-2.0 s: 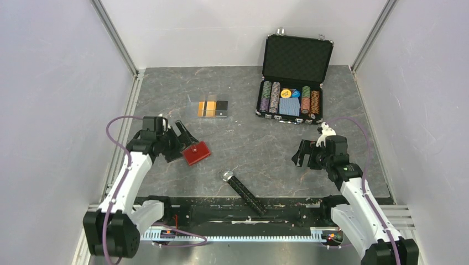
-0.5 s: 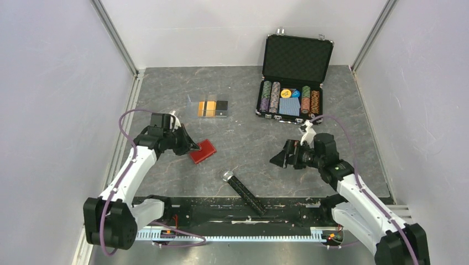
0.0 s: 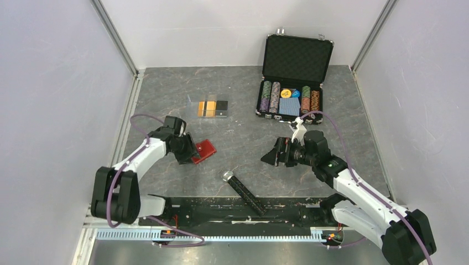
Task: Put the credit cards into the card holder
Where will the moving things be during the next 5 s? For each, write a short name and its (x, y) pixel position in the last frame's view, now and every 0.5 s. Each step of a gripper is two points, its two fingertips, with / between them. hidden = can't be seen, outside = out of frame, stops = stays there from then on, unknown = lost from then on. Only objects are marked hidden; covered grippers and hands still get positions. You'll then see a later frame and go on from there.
red card holder wallet: (202, 152) (203, 149) (203, 148) (208, 147) (217, 146) (237, 149) (246, 145) (250, 147) (252, 150) (253, 156) (256, 161)
robot's left gripper: (193, 161)/(200, 157) (193, 162)/(200, 158) (190, 157)/(198, 151) (198, 151)/(198, 151) (209, 145)/(209, 145) (228, 149)/(228, 149) (237, 145)/(237, 145) (239, 146)/(239, 146) (228, 147)/(237, 144) (241, 154)/(256, 159) (243, 153)/(256, 159)
robot's right gripper: (261, 159)/(274, 158) (262, 160)/(275, 160) (261, 162)/(275, 161) (261, 163)/(274, 162) (257, 159)/(269, 159) (254, 155)/(265, 156) (252, 153)/(260, 155) (253, 150)/(254, 150) (256, 151)/(256, 151) (258, 160)/(258, 160) (259, 163)/(259, 163)

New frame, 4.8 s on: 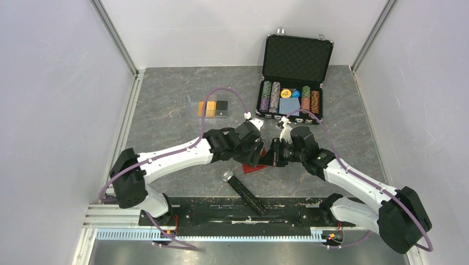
red card holder wallet: (254, 160) (257, 162) (256, 165) (255, 167) (254, 169) (254, 169) (252, 170) (251, 151) (247, 153) (250, 157) (250, 158)
robot's left gripper: (243, 155)/(258, 161) (247, 154)/(257, 158) (236, 145)/(244, 147) (227, 153)/(238, 154) (237, 157)/(248, 161) (242, 157)/(248, 159) (246, 158)/(246, 158) (245, 143)/(245, 143) (245, 144)/(245, 144) (247, 145)/(247, 145) (250, 145)/(250, 145)
robot's right gripper: (258, 162)/(259, 162) (261, 164)/(261, 164) (259, 166)/(259, 166) (259, 169)/(259, 169) (259, 170)/(259, 170) (259, 171)/(259, 171) (259, 171)/(259, 171) (251, 154)/(263, 146) (253, 147)/(264, 134) (251, 156)/(259, 141) (250, 153)/(255, 144)

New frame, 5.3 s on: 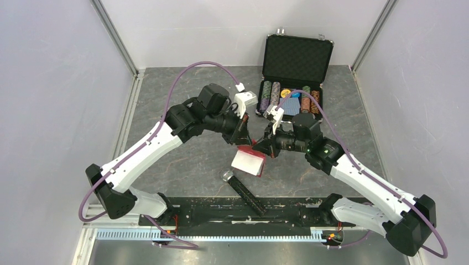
robot's left gripper: (252, 142)/(252, 143) (228, 139)/(240, 142) (234, 153)/(243, 153) (237, 158)/(242, 159) (238, 160)/(244, 162) (234, 158)/(241, 160) (235, 159)/(240, 161) (232, 150)/(243, 153) (229, 149)/(242, 151) (233, 158)/(242, 159) (237, 157)/(243, 158)

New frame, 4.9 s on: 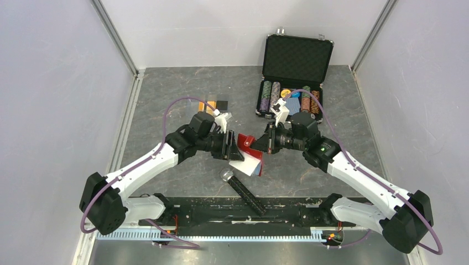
robot's left gripper: (237, 158)/(244, 159) (239, 153)/(245, 154) (240, 145)/(246, 144) (242, 143)/(245, 142) (241, 143)/(246, 142) (244, 143)/(246, 143) (245, 151)/(247, 152) (243, 149)/(247, 150) (243, 147)/(248, 149) (236, 145)/(245, 147) (237, 143)/(246, 147)

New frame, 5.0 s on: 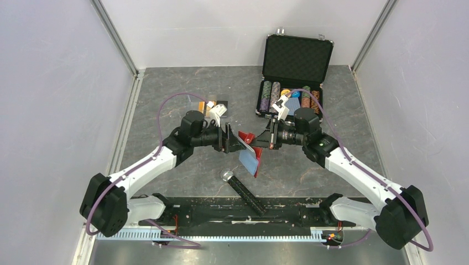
red card holder wallet: (250, 154) (248, 157) (248, 160) (247, 162) (244, 164) (243, 163) (250, 159) (264, 160) (273, 163) (276, 163) (278, 162)
robot's left gripper: (237, 143)/(245, 146) (239, 143)/(245, 147) (240, 144)/(243, 147) (241, 145)/(241, 145) (240, 148)/(240, 148) (242, 149)/(242, 149) (240, 144)/(246, 144) (228, 147)/(241, 145) (242, 167)/(253, 168) (255, 167)/(263, 167) (258, 164)/(263, 164)
robot's right gripper: (249, 144)/(249, 144) (248, 147)/(248, 147) (249, 150)/(249, 150) (249, 149)/(250, 149) (251, 148)/(261, 146) (250, 155)/(259, 148) (250, 153)/(250, 153) (270, 152)/(270, 152) (283, 151)/(299, 157) (282, 151)/(294, 152) (285, 160)/(288, 160)

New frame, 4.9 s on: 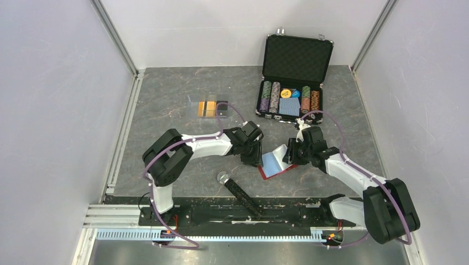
clear tray of credit cards: (212, 108) (212, 108) (212, 108) (212, 108) (212, 108) (214, 120) (217, 133) (219, 141) (219, 146) stops
robot's left gripper: (257, 165)/(262, 165) (255, 160)/(266, 159) (230, 141)/(243, 136) (194, 120)/(206, 112) (181, 112)/(194, 107) (188, 114)/(189, 114) (188, 136)/(188, 136) (190, 146)/(193, 146) (194, 139)/(205, 140) (220, 145)/(227, 145) (226, 148)/(226, 148)
robot's right gripper: (283, 159)/(289, 160) (286, 163)/(291, 163) (285, 148)/(295, 148) (279, 159)/(283, 159) (279, 161)/(280, 161) (276, 162)/(276, 162) (272, 158)/(273, 158) (265, 160)/(266, 160) (252, 156)/(260, 155) (237, 149)/(245, 148) (237, 149)/(238, 149)

